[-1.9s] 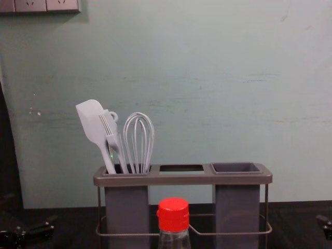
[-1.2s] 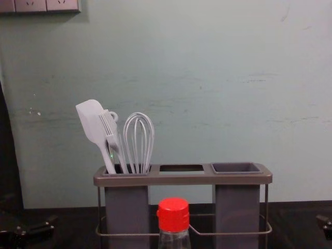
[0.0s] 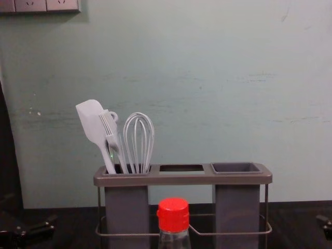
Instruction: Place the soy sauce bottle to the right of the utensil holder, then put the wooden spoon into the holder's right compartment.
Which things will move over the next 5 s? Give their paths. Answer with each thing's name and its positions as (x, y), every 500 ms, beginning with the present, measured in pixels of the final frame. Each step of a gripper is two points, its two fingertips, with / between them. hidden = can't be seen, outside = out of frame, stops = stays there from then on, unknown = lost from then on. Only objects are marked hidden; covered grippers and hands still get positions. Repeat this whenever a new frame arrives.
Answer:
robot's right gripper: (321, 221)/outside (324, 219)/outside outside outside outside outside/(247, 224) (193, 248)/(211, 209) (161, 240)/(185, 203) (154, 239)/(179, 203) (154, 237)/(177, 204) (161, 228)/(172, 211)

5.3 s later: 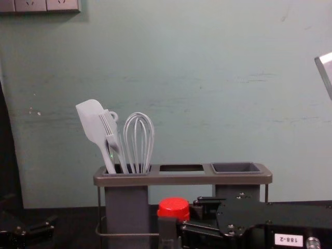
soy sauce bottle with red cap: (174, 229) (201, 209) (296, 203) hidden (326, 209) (314, 206) (302, 204) (297, 205) (298, 209) stops
robot's right gripper: (162, 226)/(172, 212) (183, 178)/(193, 166) (287, 153)/(294, 142) outside outside (305, 160)/(314, 155) (296, 163)/(306, 158) (290, 167)/(300, 161) (291, 172)/(300, 166) (289, 173)/(302, 165) (284, 176)/(308, 161)

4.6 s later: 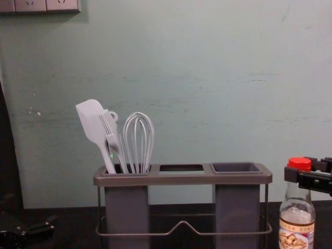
robot's right gripper: (287, 174)/(303, 164) (286, 174)/(311, 158) (298, 131)/(324, 113) (280, 168)/(299, 136) outside outside outside outside outside outside outside

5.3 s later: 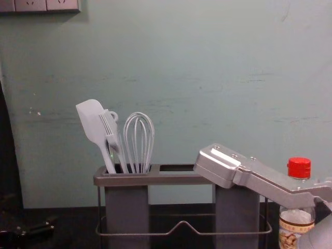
wooden spoon: hidden hidden hidden hidden (259, 126) (242, 86) (226, 88) (219, 103) (225, 102) (233, 110) (237, 133)
robot's right gripper: outside outside outside/(220, 235) (200, 147)/(230, 125) (211, 69)/(243, 55) (203, 38)/(235, 29) (185, 47)/(215, 37) (183, 63)/(211, 53) (192, 66)/(220, 54) (207, 68)/(234, 54) (213, 95)/(239, 80)

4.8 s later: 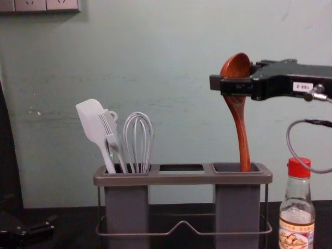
wooden spoon: (238, 121) (237, 150) (235, 160) (234, 167) (232, 171) (224, 172) stops
robot's right gripper: (213, 82)/(240, 68) (212, 113)/(238, 98) (212, 128)/(239, 113) (212, 135)/(239, 120) (212, 135)/(240, 118) (211, 136)/(242, 117) (226, 120)/(261, 101) (275, 131)/(321, 111) (306, 188)/outside (298, 237)/outside (295, 243)/outside

